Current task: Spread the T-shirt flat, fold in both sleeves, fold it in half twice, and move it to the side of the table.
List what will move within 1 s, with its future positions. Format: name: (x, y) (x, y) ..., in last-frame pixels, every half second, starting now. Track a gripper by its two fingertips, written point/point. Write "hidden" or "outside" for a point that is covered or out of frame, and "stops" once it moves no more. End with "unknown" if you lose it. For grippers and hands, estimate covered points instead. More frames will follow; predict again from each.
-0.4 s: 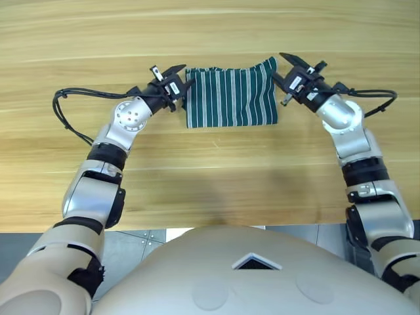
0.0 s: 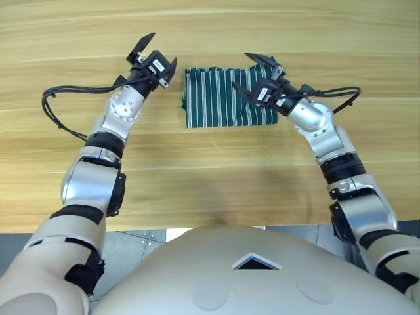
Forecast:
green striped T-shirt: (231, 96) (229, 89) (352, 78)
left gripper: (156, 33)/(177, 57) (61, 25)/(108, 32) (66, 63)/(108, 64)
right gripper: (232, 81)/(245, 53) (240, 70)/(247, 62) (371, 90)/(375, 85)

